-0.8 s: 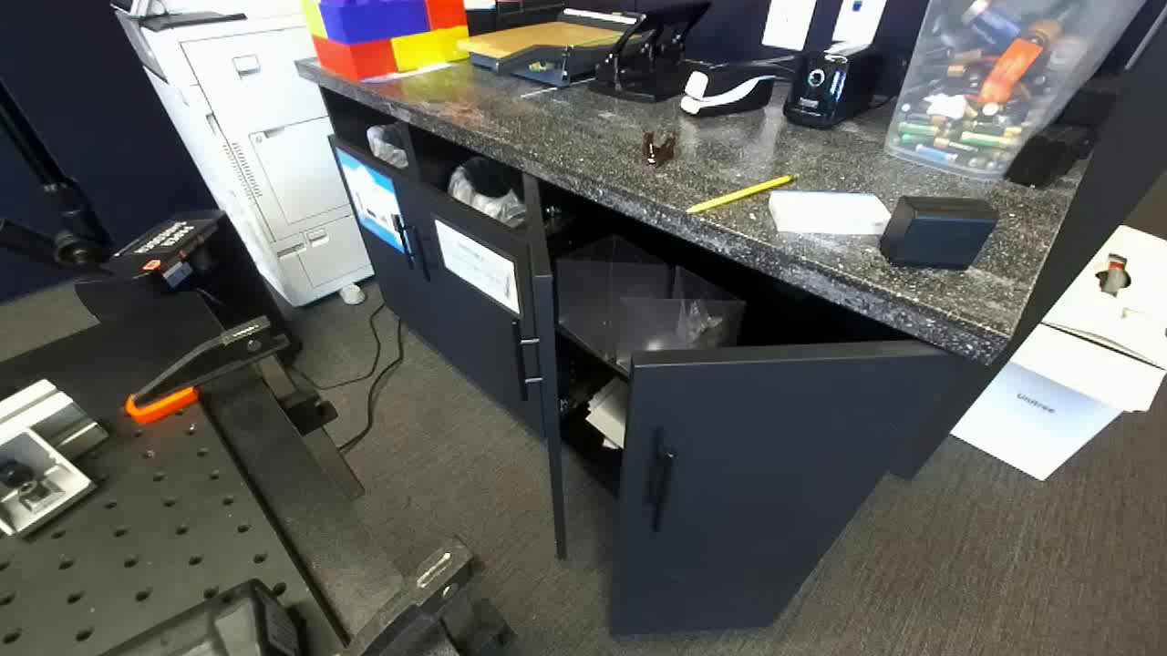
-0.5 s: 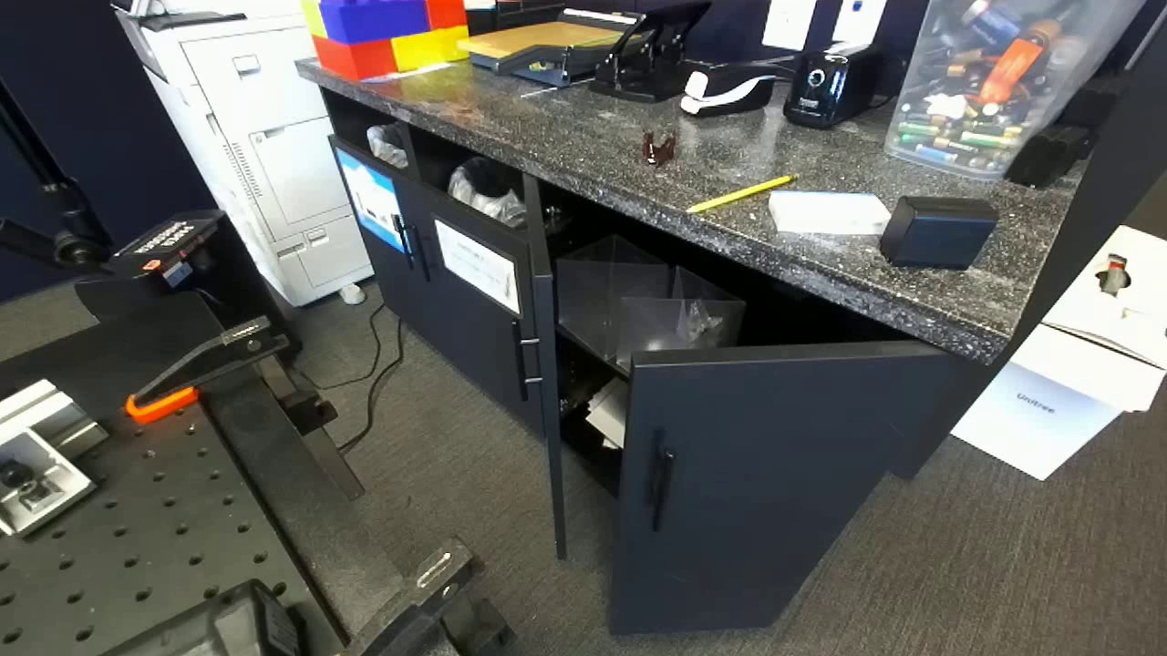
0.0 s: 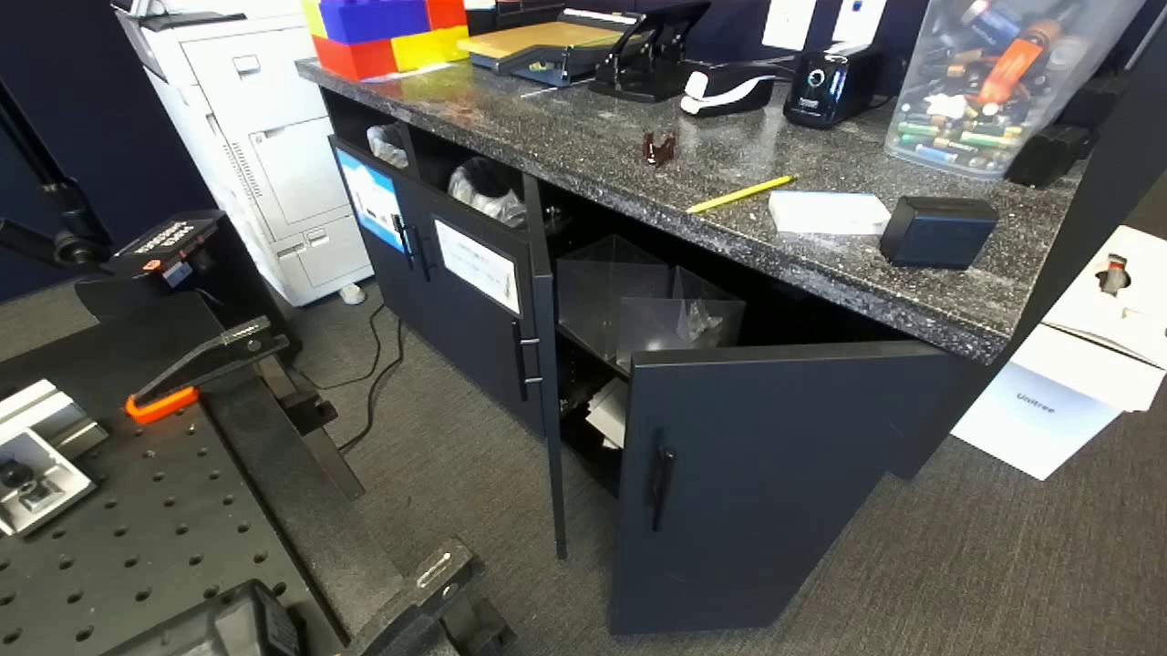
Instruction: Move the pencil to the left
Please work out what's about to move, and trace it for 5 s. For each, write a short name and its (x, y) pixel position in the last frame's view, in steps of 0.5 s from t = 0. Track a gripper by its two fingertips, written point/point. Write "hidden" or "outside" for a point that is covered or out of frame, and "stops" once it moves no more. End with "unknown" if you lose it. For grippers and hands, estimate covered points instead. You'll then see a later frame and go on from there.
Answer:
gripper: outside outside outside (702, 117)/(618, 104) (743, 165)/(669, 152) (748, 176)/(685, 162) (736, 209)/(680, 192) (734, 230)/(693, 213) (725, 227)/(713, 222) (715, 182)/(706, 179) (651, 7)/(640, 7)

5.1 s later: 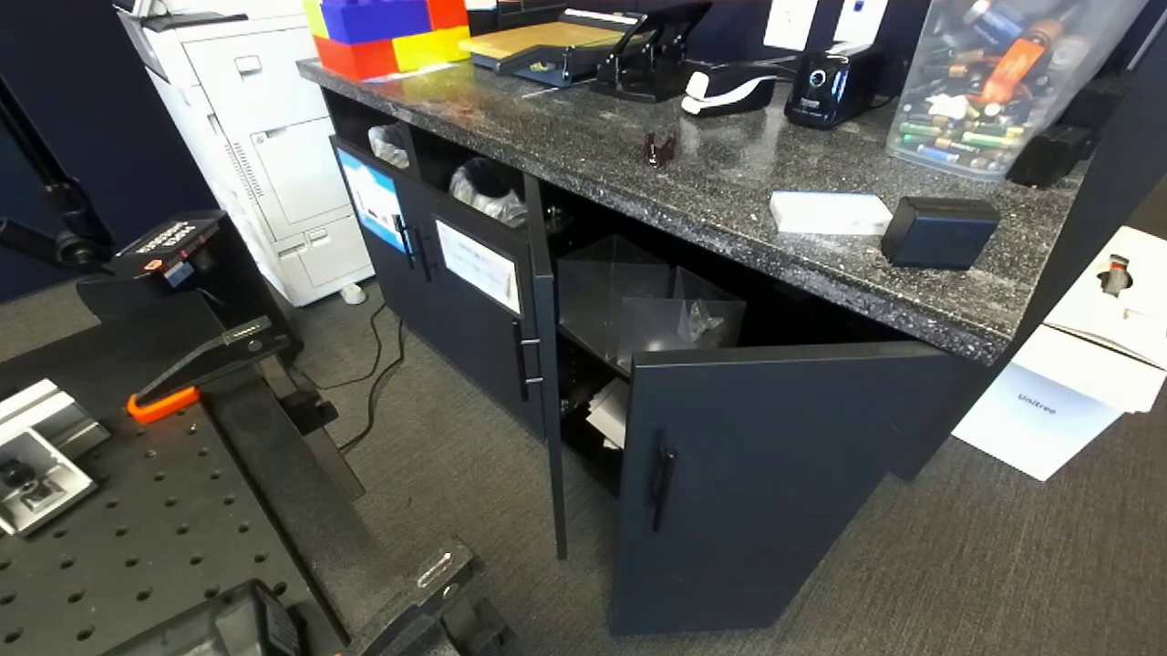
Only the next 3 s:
yellow pencil: hidden (556, 53) (552, 118) (571, 139) (589, 159) (601, 165) (600, 166)
gripper: outside (543, 71)/(532, 70) (539, 135)/(529, 133) (553, 160)/(545, 157) (563, 177)/(555, 174) (575, 187)/(555, 181) (582, 149)/(538, 133)

